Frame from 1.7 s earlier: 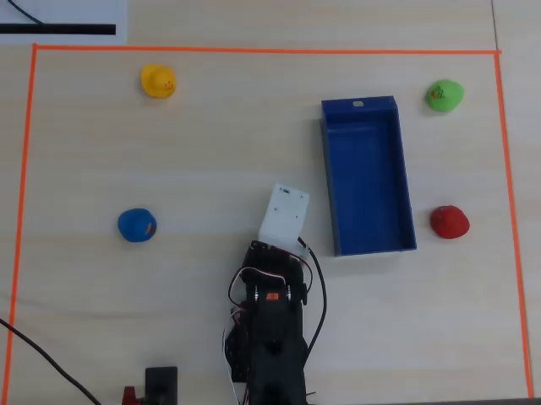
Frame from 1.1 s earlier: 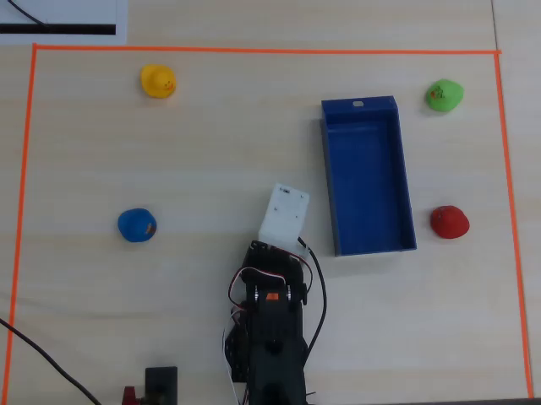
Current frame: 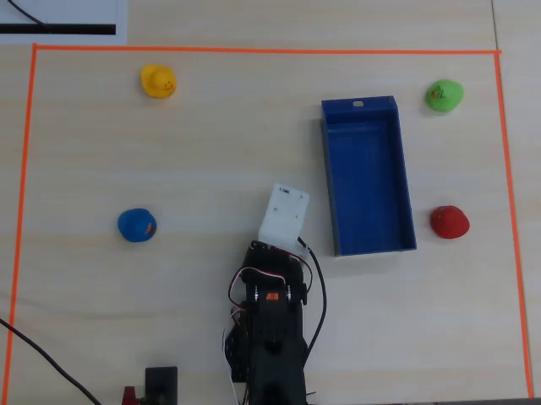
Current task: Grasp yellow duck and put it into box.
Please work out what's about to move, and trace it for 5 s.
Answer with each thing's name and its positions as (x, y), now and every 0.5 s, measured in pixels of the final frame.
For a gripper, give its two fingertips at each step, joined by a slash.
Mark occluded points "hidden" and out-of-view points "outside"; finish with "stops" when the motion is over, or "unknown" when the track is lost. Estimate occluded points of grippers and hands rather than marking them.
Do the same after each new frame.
gripper: (269, 249)/(268, 249) (268, 249)/(267, 249) (268, 245)/(268, 245) (272, 183)/(271, 183) (256, 125)/(239, 126) (224, 118)/(186, 126) (205, 106)/(165, 112) (192, 103)/(153, 108) (178, 102)/(140, 109) (192, 80)/(154, 85) (197, 76)/(160, 80)

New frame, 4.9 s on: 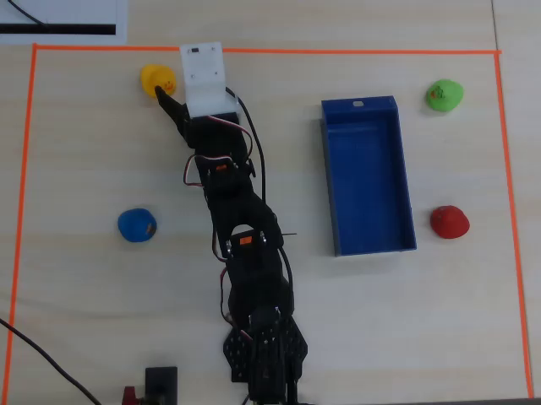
yellow rubber duck: (158, 81) (158, 80) (157, 79) (162, 77) (169, 77) (198, 67) (289, 61) (371, 107) (377, 150) hidden (382, 203)
gripper: (200, 77)/(163, 80) (194, 71)/(158, 75) (177, 70)/(140, 75) (181, 66)/(150, 70) (176, 67)/(171, 67) (199, 63)/(193, 63) (306, 46)/(300, 44) (406, 112)/(400, 108) (388, 154)/(384, 151) (383, 159)/(373, 154) (382, 139)/(353, 121)

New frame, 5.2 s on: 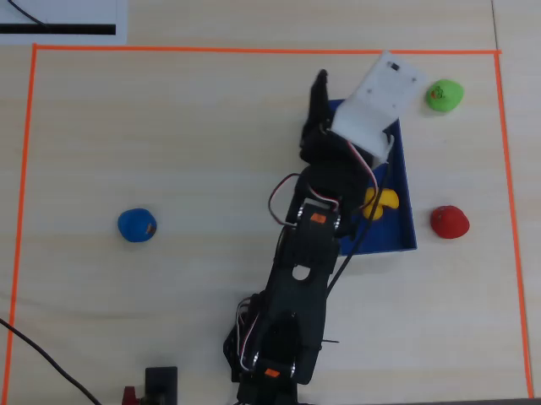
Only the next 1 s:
gripper: (365, 93)/(337, 75) (260, 200)/(260, 200) (265, 236)/(265, 236)

